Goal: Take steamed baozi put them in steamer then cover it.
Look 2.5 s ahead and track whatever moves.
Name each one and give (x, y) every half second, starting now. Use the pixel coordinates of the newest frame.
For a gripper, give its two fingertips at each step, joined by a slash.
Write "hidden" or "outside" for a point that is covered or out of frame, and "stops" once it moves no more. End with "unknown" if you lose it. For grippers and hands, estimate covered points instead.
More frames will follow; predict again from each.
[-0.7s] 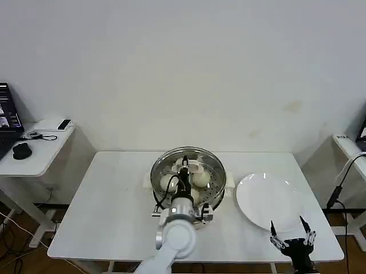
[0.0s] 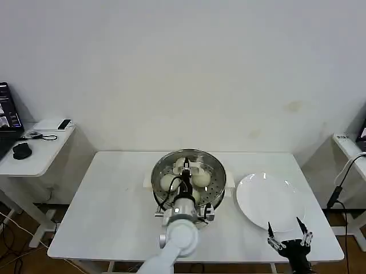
robot's left gripper: (191, 161)/(191, 161) (190, 153)/(191, 168) (190, 155)/(191, 169) (181, 157)/(185, 172) (139, 160)/(155, 173) (99, 183)/(123, 187)
robot's right gripper: (271, 219)/(294, 215) (268, 219)/(292, 215) (266, 220)/(290, 216) (265, 221)/(288, 217) (256, 221)/(279, 217) (251, 226)/(273, 221)

